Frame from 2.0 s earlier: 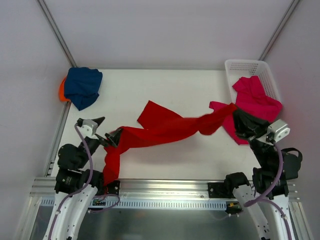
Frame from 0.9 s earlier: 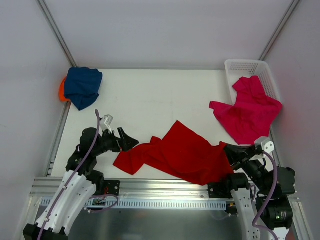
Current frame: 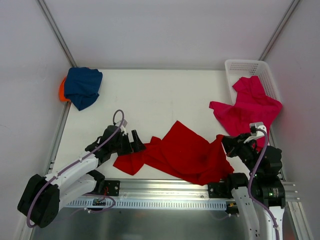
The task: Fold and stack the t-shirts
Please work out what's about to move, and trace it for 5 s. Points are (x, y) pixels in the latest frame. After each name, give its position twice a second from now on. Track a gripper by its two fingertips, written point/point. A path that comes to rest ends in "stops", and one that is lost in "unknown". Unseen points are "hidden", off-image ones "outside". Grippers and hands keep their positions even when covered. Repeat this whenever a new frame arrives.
red t-shirt: (179, 156) (179, 156) (179, 155) (179, 158) (174, 160) (173, 160) (173, 160) (173, 160) (174, 158) (173, 158) (172, 161)
robot's left gripper: (132, 150)/(145, 147) (136, 150)/(136, 150) (139, 136)/(139, 136) (137, 168)/(137, 180) (137, 147)/(143, 159) (138, 150)/(152, 151) (143, 149)/(152, 150) (146, 156)/(149, 156) (147, 152)/(148, 152) (141, 159)/(142, 160) (132, 187)/(126, 204)
robot's right gripper: (221, 136)/(221, 136) (220, 134)/(220, 134) (220, 135)/(220, 135) (220, 136)/(220, 136) (218, 136)/(218, 136) (218, 136)/(218, 136) (217, 136)/(217, 136) stops

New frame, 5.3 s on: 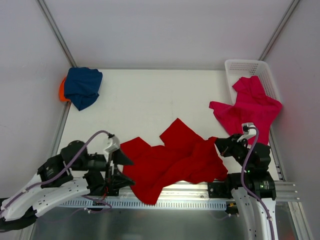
robot's left gripper: (134, 163)/(136, 182) (146, 167)/(160, 176) (138, 177)/(153, 186) (140, 179)/(149, 184) (144, 181)/(151, 186) (140, 187)/(148, 193) (139, 192)/(145, 196) (140, 193)/(142, 195) (141, 190)/(148, 195) (141, 189)/(147, 194) (142, 188)/(147, 192)

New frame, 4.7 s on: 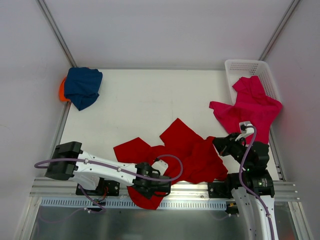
red t-shirt: (170, 163) (170, 163) (170, 163) (170, 163) (170, 163) (173, 160) (177, 154) (172, 151) (179, 133) (148, 110) (195, 118)
robot's left gripper: (140, 189)/(147, 194) (144, 188)/(149, 191) (148, 188)/(154, 192) (146, 189)/(151, 192) (146, 191)/(146, 191) (150, 181)/(150, 181) (133, 147)/(133, 147) (90, 109)/(91, 109) (72, 62)/(73, 63) (76, 58)/(77, 59) (179, 102)/(180, 103)
robot's right gripper: (211, 138)/(211, 138) (211, 138)/(211, 138) (211, 138)/(211, 138) (211, 138)/(211, 138) (211, 138)/(211, 138) (211, 139)/(211, 139) (237, 138)/(237, 138) (271, 149)/(271, 149) (293, 84)/(293, 84) (244, 68)/(244, 68) (255, 73)/(255, 73)

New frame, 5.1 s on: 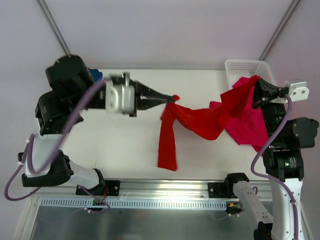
red t-shirt: (204, 119) (200, 127) (197, 115) (185, 159) (190, 155) (170, 140) (164, 131) (160, 119) stops
robot's left gripper: (175, 99)/(175, 100) (150, 53)/(151, 53) (118, 69)/(118, 69) (90, 110)/(90, 110) (100, 95)/(101, 96) (117, 85)/(118, 85) (115, 86)/(115, 86) (108, 69)/(114, 70) (93, 64)/(110, 64) (97, 104)/(115, 99) (111, 135)/(118, 131)
robot's right gripper: (257, 76)/(257, 76) (257, 91)/(257, 91) (253, 94)/(253, 94) (285, 136)/(285, 136) (294, 85)/(294, 85) (214, 82)/(214, 82) (206, 82)/(206, 82) (194, 65)/(205, 63) (185, 69)/(201, 64) (179, 94)/(198, 90) (188, 113)/(206, 110)

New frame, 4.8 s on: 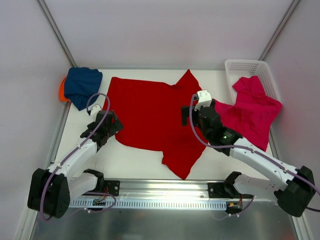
robot's left gripper: (105, 133)/(119, 124) (114, 138)/(119, 134) (110, 141)/(119, 134) (113, 139)/(117, 135) (115, 138)/(116, 137) (114, 138)/(114, 138) (105, 135)/(111, 132) (98, 144)/(114, 135) (105, 142)/(118, 135) (112, 135)/(113, 135) (115, 120)/(115, 120)
robot's right gripper: (182, 113)/(200, 108) (189, 117)/(208, 113) (189, 118)/(207, 115) (190, 121)/(208, 117) (190, 122)/(208, 118) (190, 123)/(208, 118) (189, 125)/(207, 120) (188, 127)/(205, 122) stops

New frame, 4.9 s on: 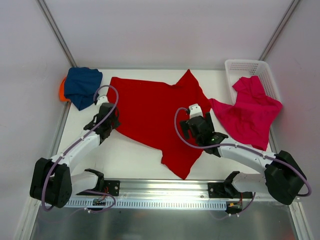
robot's left gripper: (115, 121)/(115, 121) (126, 109)/(129, 108) (128, 106)/(144, 105) (117, 127)/(134, 126) (113, 122)/(130, 123) (122, 117)/(137, 119) (115, 114)/(129, 117) (111, 114)/(125, 117) (115, 114)/(129, 118) (117, 113)/(130, 118) (119, 111)/(133, 116)

